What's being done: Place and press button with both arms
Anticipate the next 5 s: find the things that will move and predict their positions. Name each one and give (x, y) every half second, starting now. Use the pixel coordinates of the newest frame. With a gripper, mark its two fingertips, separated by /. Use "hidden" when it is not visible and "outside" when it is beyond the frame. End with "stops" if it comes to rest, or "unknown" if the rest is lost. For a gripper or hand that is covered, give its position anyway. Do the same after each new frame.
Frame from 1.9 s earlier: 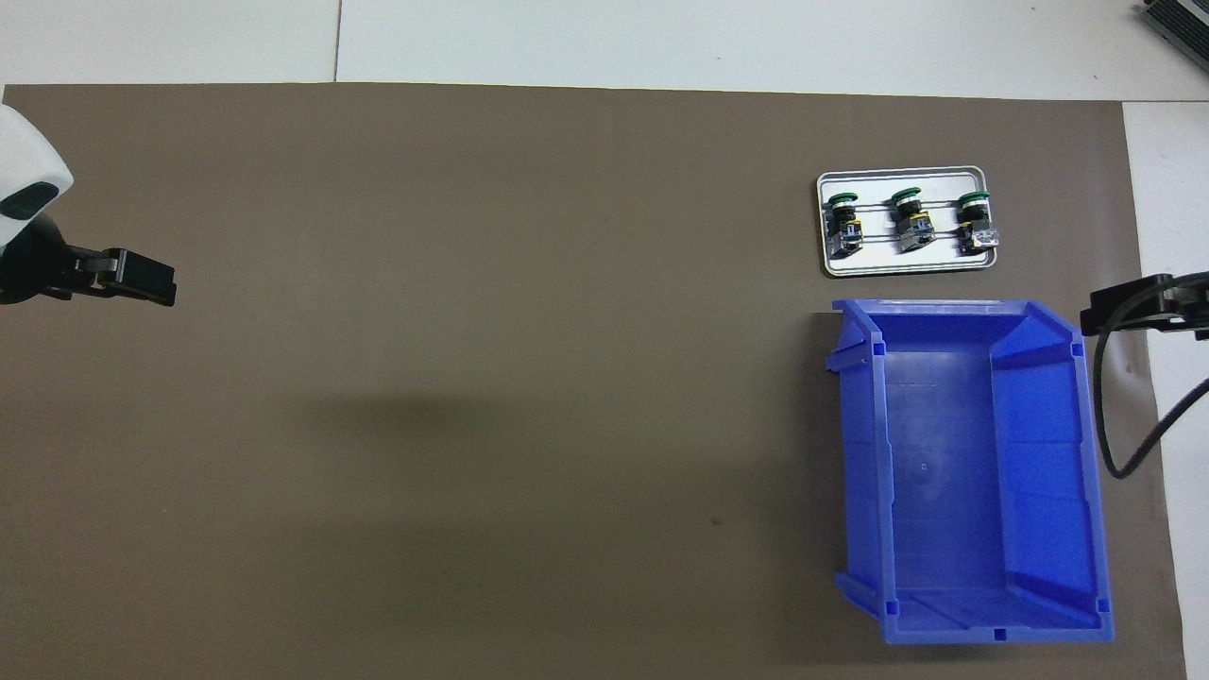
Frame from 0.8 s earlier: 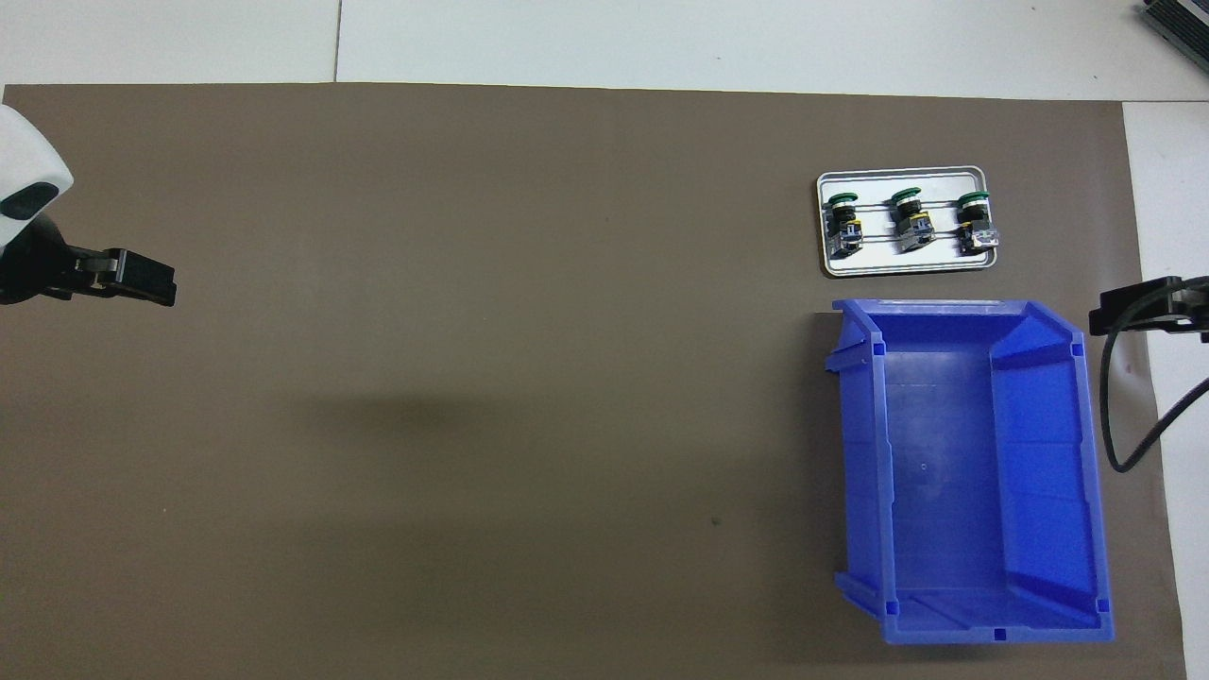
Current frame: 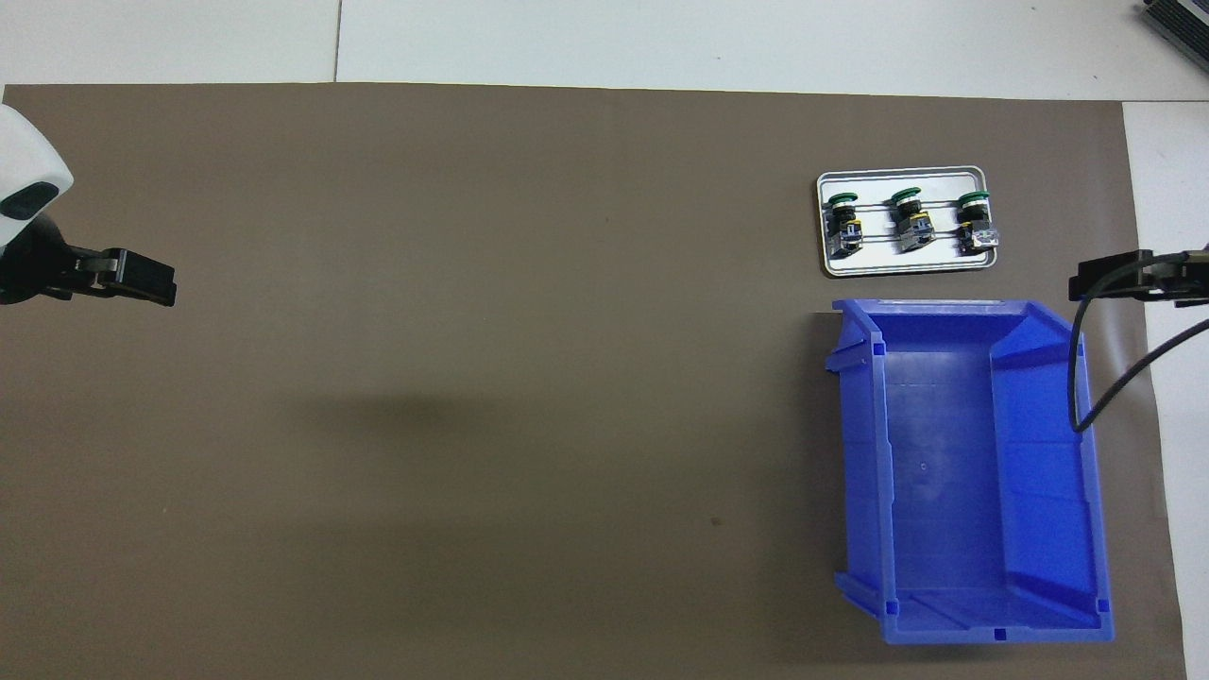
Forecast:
green push button: (910, 219) (910, 219) (910, 219) (910, 219) (921, 205) (928, 186) (830, 196) hidden hidden hidden (506, 342)
robot's right gripper: (1176, 291)/(1076, 286) (1033, 201)/(957, 198) (958, 211)/(894, 213) (943, 225)/(895, 227) (933, 217)/(911, 217) (946, 186)/(929, 169) (847, 206)/(839, 181) (673, 266)/(669, 240) (545, 324)/(545, 300) (494, 345)/(496, 321) (496, 354)/(497, 331)

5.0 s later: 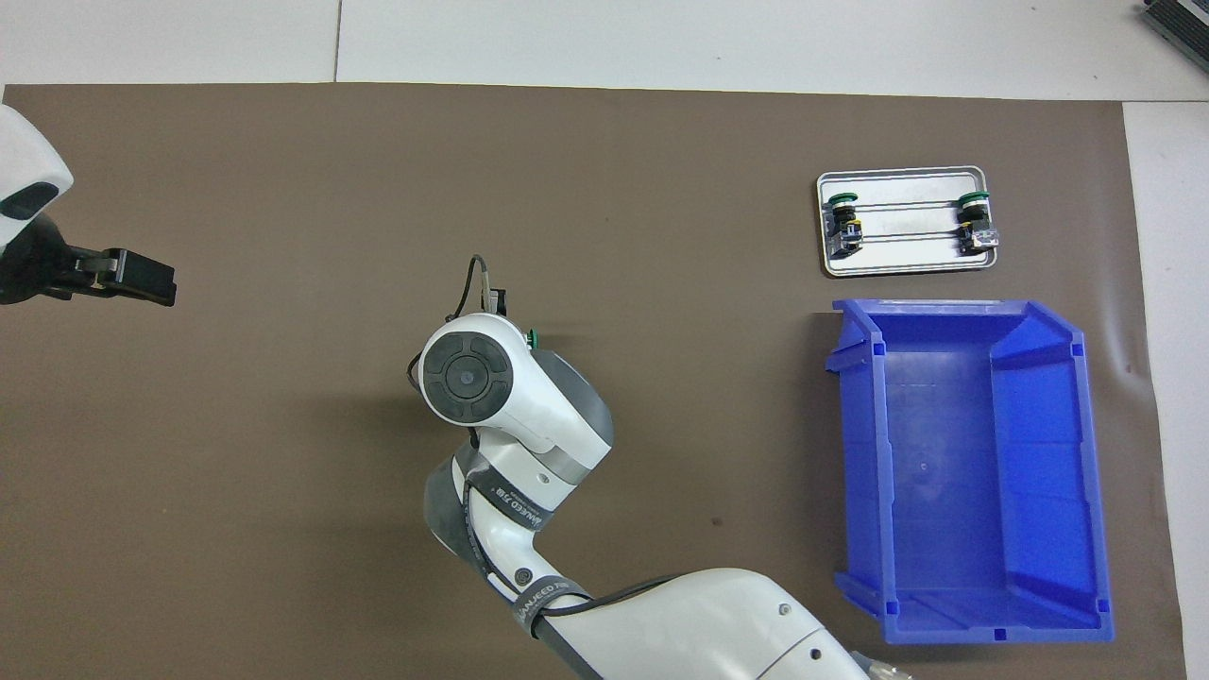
robot's left gripper: (163, 292)/(65, 288) (163, 292)/(65, 288) (163, 292)/(65, 288) (163, 292)/(65, 288) (168, 292)/(70, 287) (247, 282)/(154, 260) (375, 334)/(313, 282) (464, 370)/(429, 306) (508, 382)/(481, 321) (521, 378)/(496, 317) (524, 387)/(502, 327)
robot's right gripper: (497, 354)/(498, 331) (484, 382)/(485, 335) (506, 379)/(491, 311) (688, 310)/(645, 244) (858, 328)/(788, 285) (983, 336)/(905, 306) (1065, 352)/(984, 328) (1112, 359)/(1028, 345) (1173, 334)/(1078, 328) outside/(1108, 302) outside/(1110, 309)

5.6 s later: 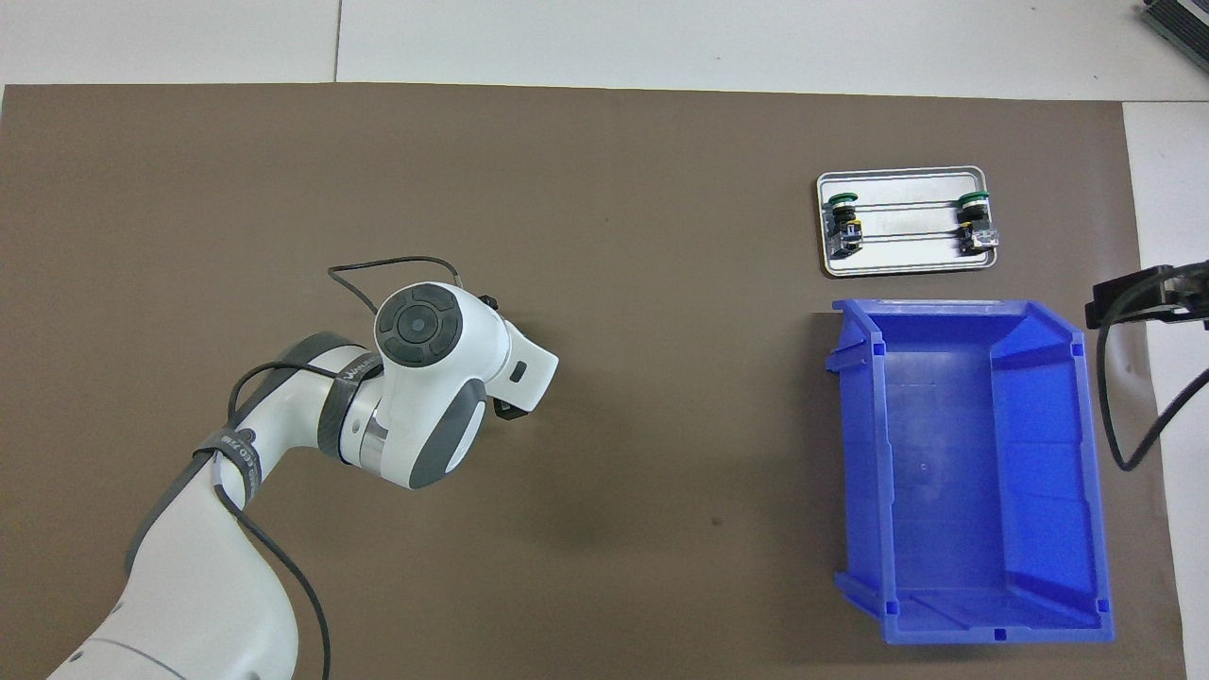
green push button: hidden hidden hidden hidden hidden hidden hidden hidden (280, 295) (323, 346) (362, 372)
robot's left gripper: (520, 389)/(502, 328) (527, 387)/(510, 328) (527, 382)/(513, 333) (522, 367)/(516, 341) (516, 354)/(508, 328) (494, 321)/(484, 295) (433, 294)/(423, 268) (315, 294)/(310, 268) (270, 330)/(269, 304) (313, 383)/(312, 356) (395, 374)/(390, 347)

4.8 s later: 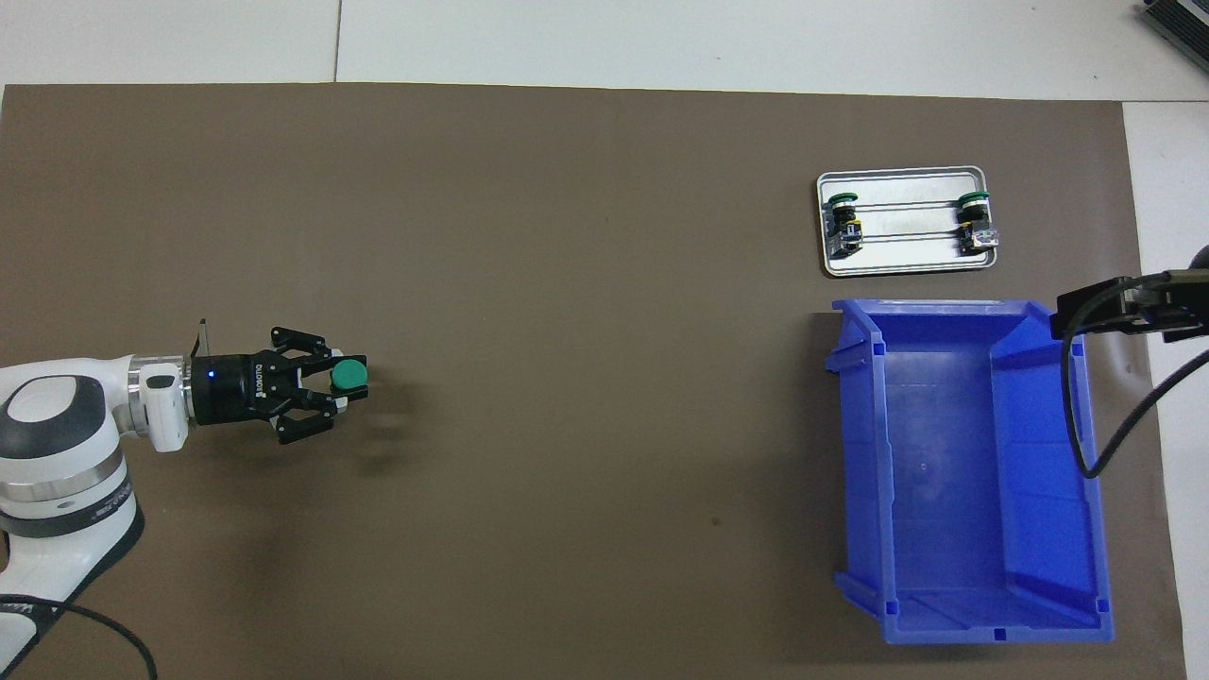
green push button: (350, 378) (383, 363) (416, 347) (445, 337) (452, 358) (457, 375) stops
robot's left gripper: (362, 388)/(359, 361) (410, 348)/(402, 322) (445, 333)/(434, 310) (465, 349)/(454, 325) (473, 374)/(462, 349) (474, 383)/(464, 357) (474, 385)/(462, 355) (472, 397)/(452, 349) (467, 396)/(446, 346) (452, 390)/(429, 339) (421, 379)/(397, 330)

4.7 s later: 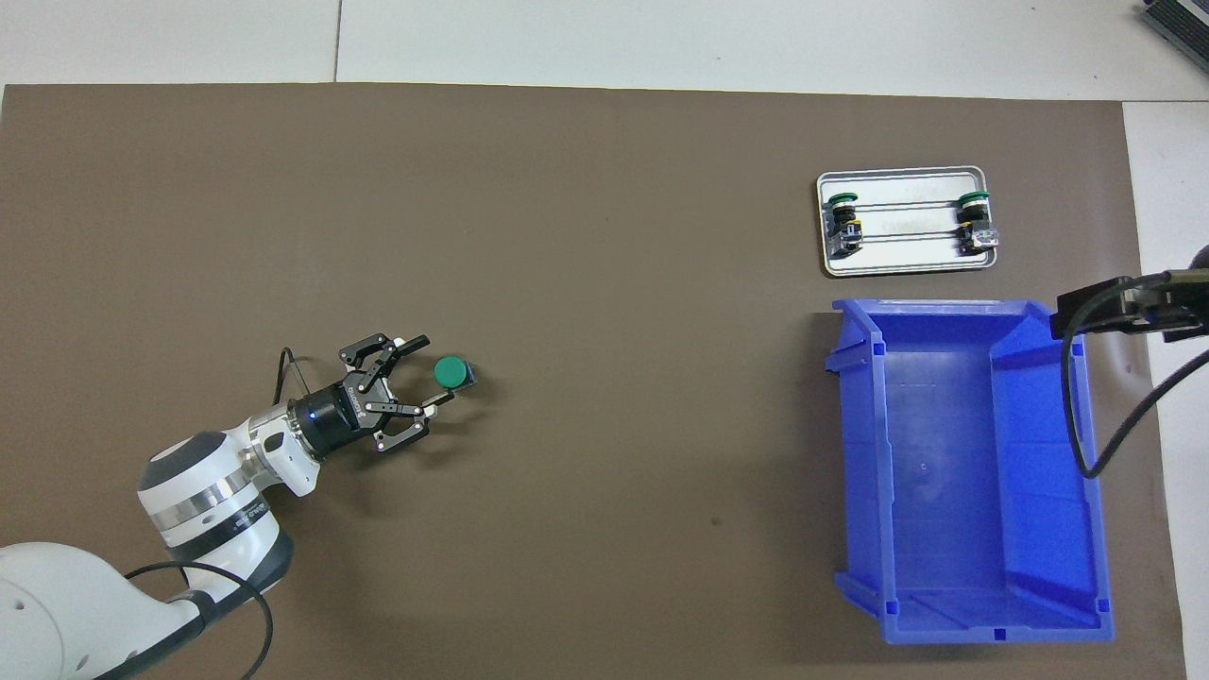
robot's left gripper: (441, 385)/(418, 335) (408, 370)/(385, 321) (368, 301)/(355, 253) (356, 260)/(346, 219) (370, 269)/(339, 233) (440, 304)/(376, 276) (457, 347)/(424, 341) (441, 363)/(440, 363) (444, 360)/(444, 360) (453, 371)/(452, 371) (452, 371)/(451, 371)

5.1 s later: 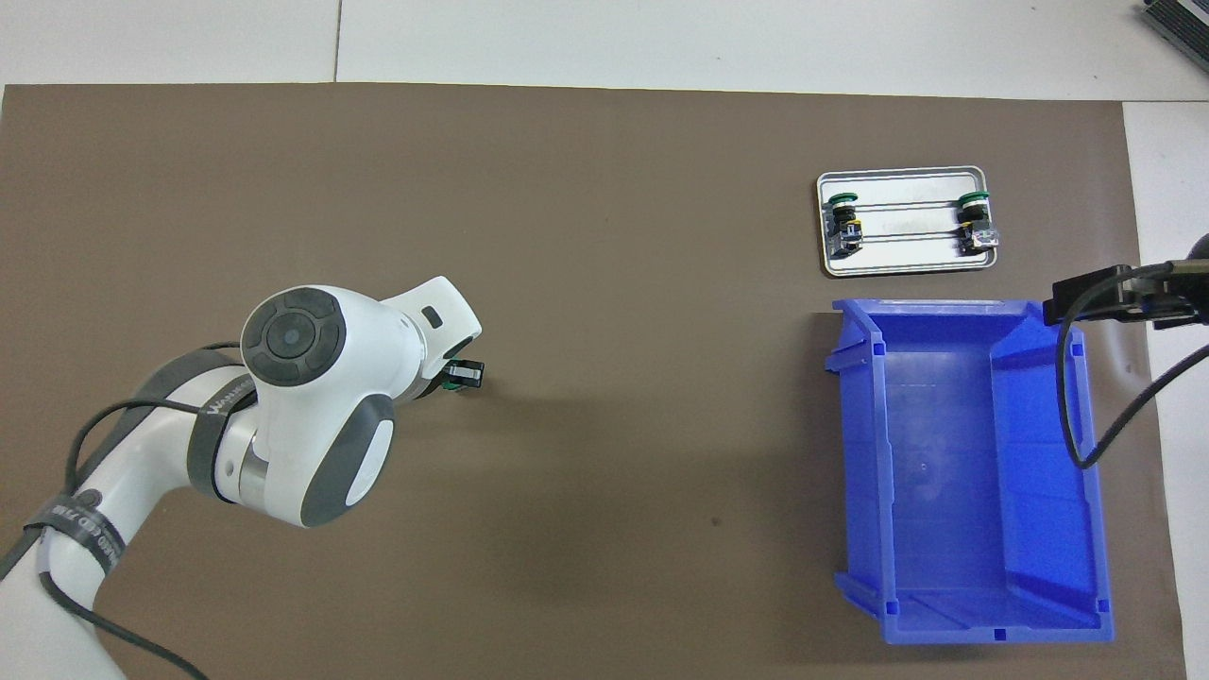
robot's left gripper: (450, 369)/(449, 369) (333, 311)/(333, 310) (177, 316)/(177, 316) (112, 319)/(103, 317) (135, 319)/(44, 305) (153, 319)/(56, 305) (129, 322)/(30, 313) (82, 323)/outside (116, 321)/(17, 307) (147, 328)/(52, 312) (161, 325)/(66, 308)
robot's right gripper: (1155, 316)/(1052, 313) (1153, 316)/(1051, 313) (1166, 326)/(1062, 322) (1077, 325)/(972, 323) (766, 325)/(677, 311) (574, 342)/(496, 332) (497, 384)/(425, 383) (490, 366)/(421, 369) (482, 365)/(428, 369) (471, 367)/(439, 369) (501, 329)/(468, 328)

